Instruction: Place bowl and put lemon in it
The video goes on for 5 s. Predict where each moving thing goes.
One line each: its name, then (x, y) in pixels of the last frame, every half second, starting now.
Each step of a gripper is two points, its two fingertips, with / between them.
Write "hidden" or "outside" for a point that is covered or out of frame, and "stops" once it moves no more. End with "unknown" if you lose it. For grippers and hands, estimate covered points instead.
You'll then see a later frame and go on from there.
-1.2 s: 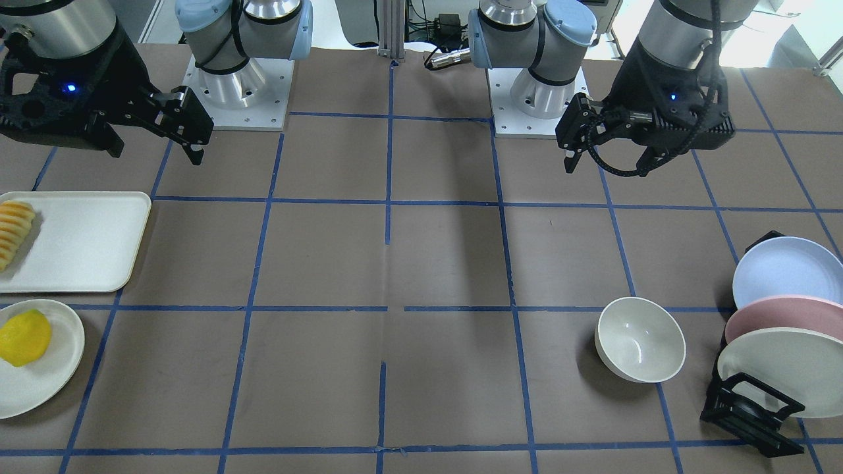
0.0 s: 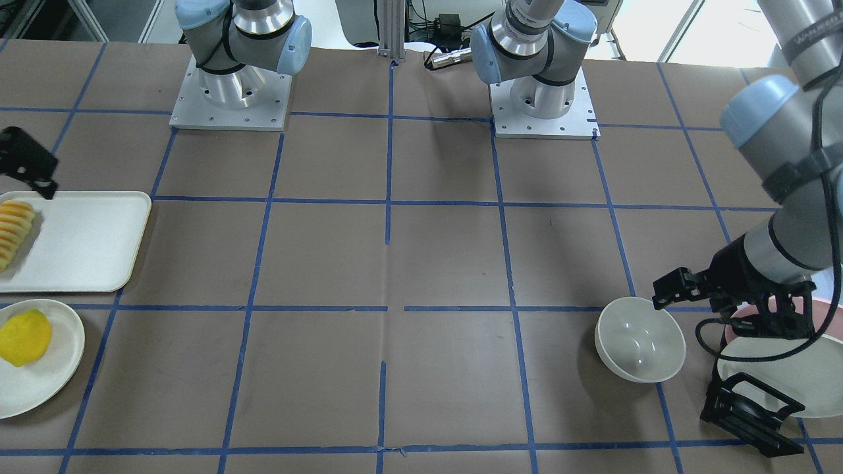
white bowl: (640, 340) (640, 340) (640, 340) (639, 339) (637, 339) (607, 331) (553, 322) (476, 317) (400, 313) (381, 312) (381, 312)
yellow lemon: (24, 337) (24, 337) (24, 337) (24, 337) (24, 337) (25, 336) (28, 336) hidden hidden hidden (302, 207)
robot's left gripper: (710, 305)/(657, 303) (715, 331)/(669, 330) (692, 333)/(648, 333) (679, 338)/(646, 338) (661, 340)/(661, 340) (664, 334)/(664, 334) (564, 325)/(564, 325) (444, 313)/(444, 313) (419, 305)/(411, 305) (475, 294)/(430, 294) (584, 230)/(523, 224)
robot's right gripper: (51, 193)/outside outside outside (18, 323)/outside (46, 339)/outside (54, 340)/(6, 346) (50, 340)/(16, 343) (22, 337)/outside outside (21, 181)/outside (236, 204)/(188, 203)

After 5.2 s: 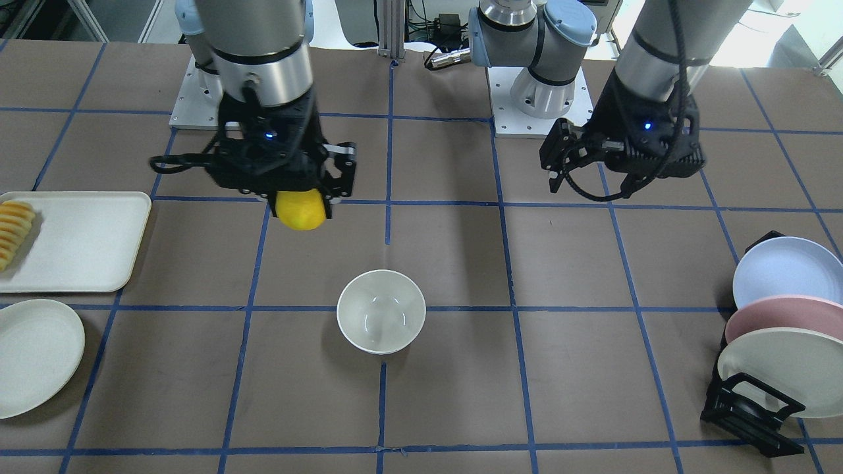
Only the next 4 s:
yellow lemon: (302, 207) (331, 247) (360, 287) (382, 318) stops
robot's left gripper: (616, 196)/(552, 191) (622, 177)/(558, 173) stops
robot's right gripper: (322, 212)/(277, 211) (393, 236)/(351, 237) (402, 298)/(365, 299) (401, 320)/(368, 321) (398, 319)/(366, 320) (405, 315)/(358, 317) (399, 263)/(341, 265) (372, 189)/(308, 189) (281, 187)/(210, 181)

